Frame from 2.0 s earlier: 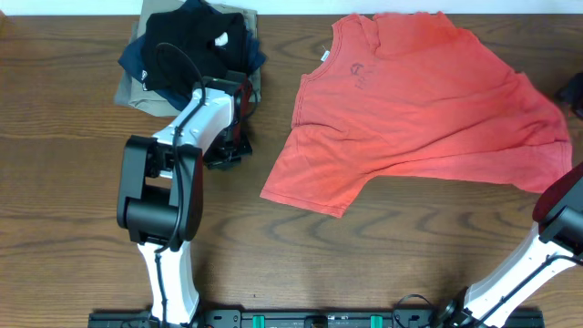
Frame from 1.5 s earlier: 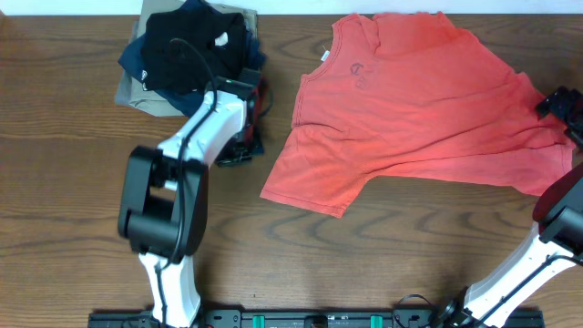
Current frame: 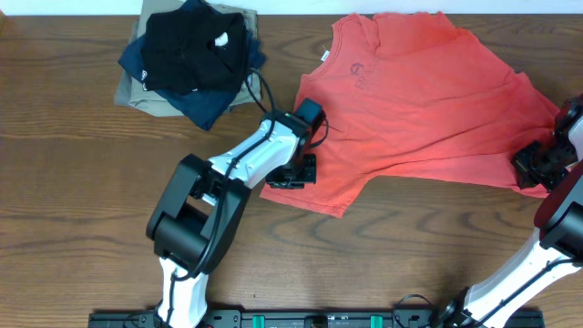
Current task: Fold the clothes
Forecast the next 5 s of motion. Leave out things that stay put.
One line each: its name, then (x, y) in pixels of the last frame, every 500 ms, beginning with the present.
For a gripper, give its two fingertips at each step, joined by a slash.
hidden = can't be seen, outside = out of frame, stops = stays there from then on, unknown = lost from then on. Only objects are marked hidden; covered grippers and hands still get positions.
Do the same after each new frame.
red t-shirt: (412, 113) (410, 115) (408, 118) (408, 118) (408, 118) (408, 118) (408, 118) (420, 120) (437, 124) (437, 124) (424, 130)
robot's left gripper: (298, 185)/(299, 185) (269, 197)/(270, 197) (226, 184)/(227, 183) (284, 157)/(285, 157) (298, 173)/(299, 173) (295, 179)/(296, 179) (278, 187)/(279, 187) (248, 185)/(249, 184) (264, 163)/(265, 162) (334, 176)/(335, 176) (325, 183)/(325, 183)
robot's right gripper: (523, 186)/(523, 186) (521, 187)/(521, 187) (518, 188)/(518, 188) (529, 100)/(551, 122) (539, 106)/(539, 106) (524, 122)/(524, 122) (522, 126)/(522, 126) (547, 134)/(547, 134) (561, 143)/(561, 143) (539, 133)/(541, 134) (523, 123)/(563, 142)

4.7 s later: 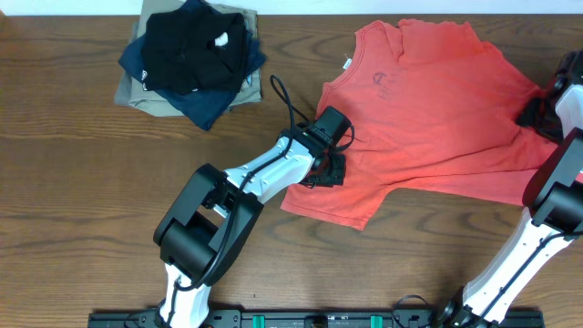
red t-shirt: (437, 124) (416, 134) (399, 141) (399, 141) (399, 141) (399, 141) (399, 141) (404, 140) stops
robot's left gripper: (334, 177)/(335, 177) (300, 191)/(301, 191) (233, 192)/(234, 191) (221, 177)/(222, 177) (222, 175)/(223, 175) (222, 175)/(224, 175) (222, 175)/(224, 175) (223, 173)/(224, 172) (226, 170)/(230, 168) (302, 170)/(305, 170) (304, 185)/(305, 185)
robot's right gripper: (528, 125)/(559, 140) (524, 117)/(565, 137) (515, 114)/(555, 133) (530, 118)/(568, 141) (558, 142)/outside (553, 142)/(576, 167) (565, 150)/(566, 152) outside outside (570, 125)/(570, 125) (533, 126)/(533, 126)

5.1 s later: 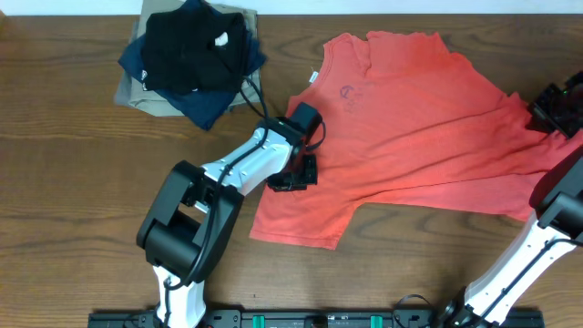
red t-shirt: (408, 138) (392, 146) (392, 146) (392, 146) (392, 146) (393, 146) (394, 147) (394, 147) (397, 146) stops
robot's left gripper: (301, 186)/(302, 186) (253, 197)/(254, 197) (225, 186)/(226, 186) (225, 177)/(226, 177) (226, 173)/(228, 173) (226, 172)/(228, 172) (226, 173)/(228, 172) (227, 170)/(229, 170) (227, 170)/(229, 170) (229, 166)/(230, 166) (219, 169)/(241, 163)
robot's right gripper: (525, 126)/(525, 126) (515, 139)/(515, 139) (510, 127)/(514, 131) (499, 103)/(505, 106) (490, 119)/(491, 119) (498, 108)/(528, 124) (538, 133)/(554, 144) (541, 147)/(550, 154) (547, 146)/(547, 146) (557, 122)/(562, 127) (578, 93)/outside

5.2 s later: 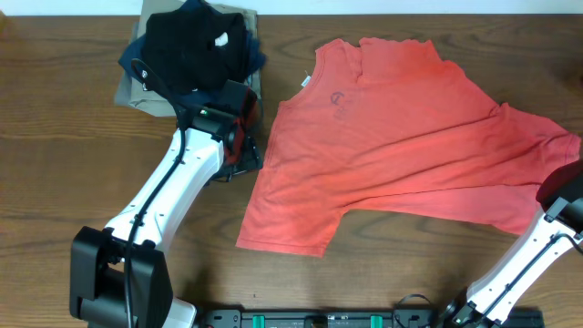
robot's left gripper: (213, 171)/(250, 162) (207, 183)/(250, 172) (206, 185)/(249, 175) (206, 185)/(249, 176) (207, 190)/(249, 181) stops
robot's right gripper: outside (578, 59)/outside (564, 145)/outside (550, 186)/(569, 218) (553, 174)/(569, 200) (535, 184)/(549, 204) (537, 189)/(546, 200) (542, 186)/(549, 196) (540, 189)/(548, 198) (543, 195)/(543, 195) (551, 188)/(551, 188)

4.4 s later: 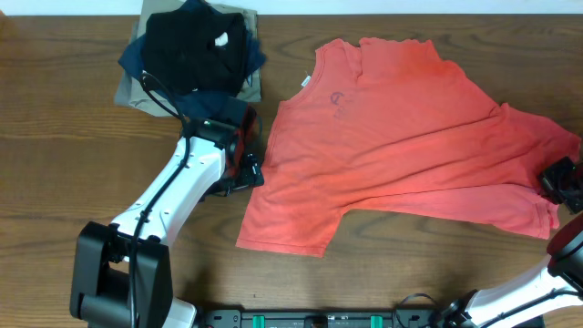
red t-shirt: (400, 146) (400, 145) (399, 145) (399, 145) (399, 145) (399, 145) (396, 147) (386, 152) (382, 155) (384, 158) (386, 161)
robot's left gripper: (209, 189)/(250, 180) (208, 189)/(250, 180) (212, 198)/(253, 189) (233, 224)/(271, 217) (229, 232)/(264, 227) (231, 236)/(263, 232) (252, 234)/(253, 233) (228, 231)/(229, 230) (222, 230)/(222, 229) (225, 224)/(226, 224) (248, 211)/(249, 211)
robot's right gripper: (544, 193)/(544, 193) (546, 189)/(546, 189) (557, 191)/(557, 191) (550, 194)/(550, 194) (550, 193)/(550, 193) (549, 192)/(549, 192) (549, 192)/(549, 192) (546, 204)/(546, 204) (564, 215)/(564, 215) (569, 212)/(569, 212) (578, 217)/(578, 217)

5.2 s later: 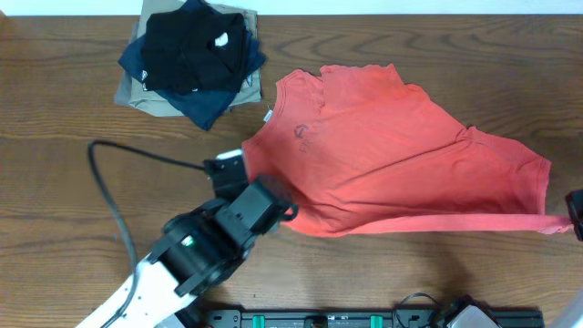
red t-shirt: (387, 162) (395, 161) (404, 159) stops
robot's left gripper: (256, 190)/(257, 190) (266, 148)/(267, 148) (257, 121)/(258, 121) (274, 111)/(276, 110) (281, 112)/(285, 110) (261, 114)/(295, 103) (290, 106)/(329, 107) (316, 85)/(351, 99) (322, 95)/(351, 108) (323, 94)/(351, 107) (322, 102)/(348, 114)
robot's right gripper: outside outside (581, 222)/(581, 222) (576, 218)/(576, 218) (567, 199)/(567, 199) (559, 164)/(574, 211) (551, 154)/(569, 199) (530, 146)/(552, 187) (526, 149)/(551, 190) stops

